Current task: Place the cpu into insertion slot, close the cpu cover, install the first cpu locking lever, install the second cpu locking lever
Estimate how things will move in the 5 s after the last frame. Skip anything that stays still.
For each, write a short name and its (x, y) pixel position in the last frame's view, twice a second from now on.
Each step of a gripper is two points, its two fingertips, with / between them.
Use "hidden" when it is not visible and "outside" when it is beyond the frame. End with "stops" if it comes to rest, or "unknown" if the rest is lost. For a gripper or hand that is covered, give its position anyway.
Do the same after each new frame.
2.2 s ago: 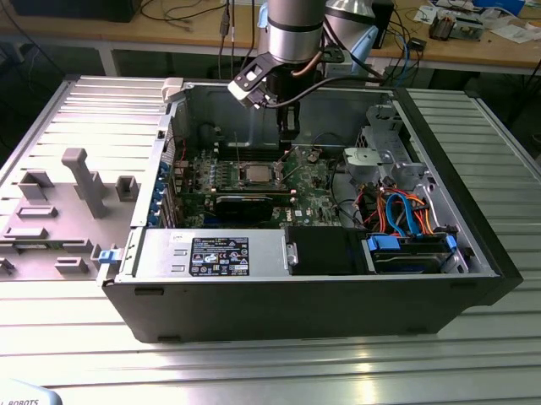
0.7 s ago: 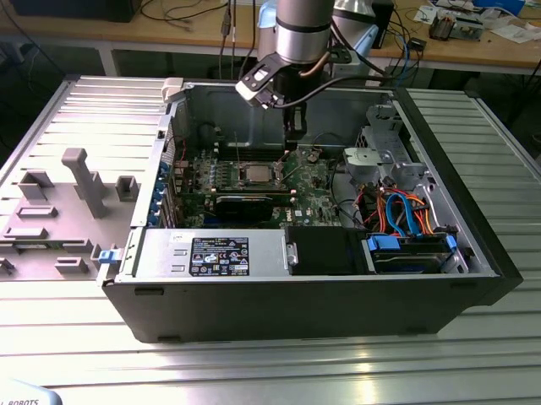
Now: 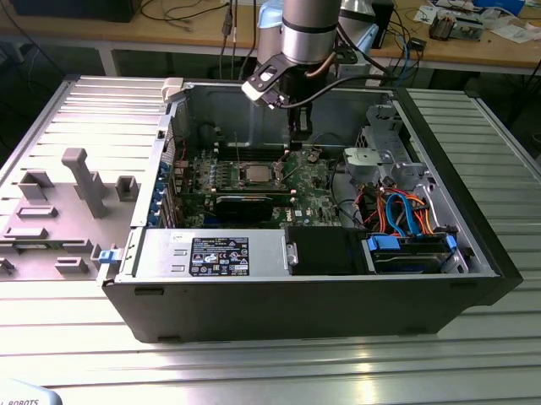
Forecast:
gripper: (295, 149)/(295, 149) (295, 149)/(295, 149) (304, 150)/(304, 149) (311, 154)/(311, 153) (309, 158)/(309, 158) stops

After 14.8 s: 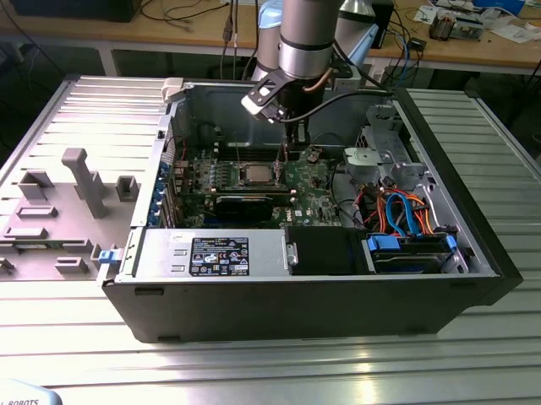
metal CPU socket cover: (281, 161) (280, 161) (280, 161) (280, 161) (280, 161) (279, 161) (279, 161) (278, 161) (272, 165) (261, 172) (261, 172)
gripper: (292, 158)/(292, 158) (292, 158)/(292, 158) (291, 158)/(291, 158) (291, 158)/(291, 158) (290, 158)/(290, 158) (289, 158)/(289, 158) (288, 158)/(288, 158) (287, 158)/(287, 158) (285, 159)/(285, 158) (283, 159)/(283, 158) (276, 160)/(276, 159)

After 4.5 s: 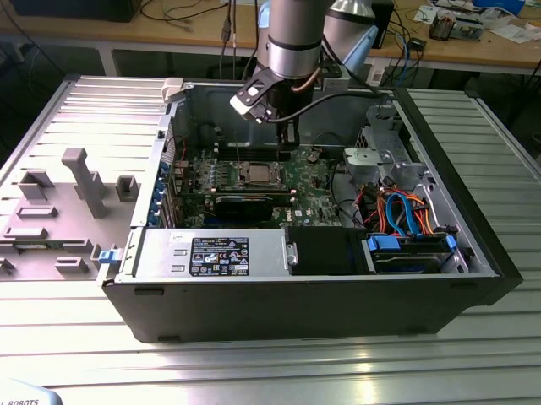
gripper: (283, 159)/(283, 158) (276, 160)/(276, 159) (266, 162)/(266, 162) (254, 165)/(254, 165) (249, 171)/(249, 170) (248, 173)/(248, 173) (251, 172)/(251, 171) (259, 172)/(259, 172) stops

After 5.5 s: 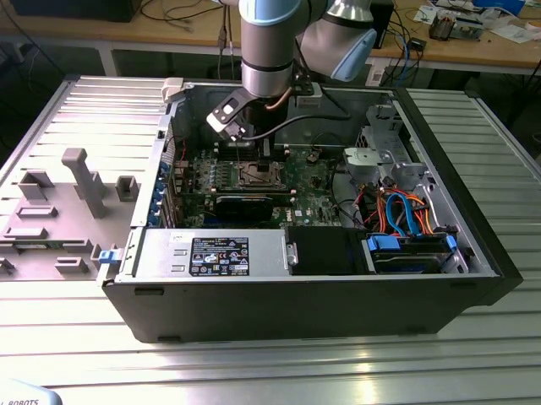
gripper: (263, 170)/(263, 170) (263, 166)/(263, 166) (264, 162)/(264, 162) stops

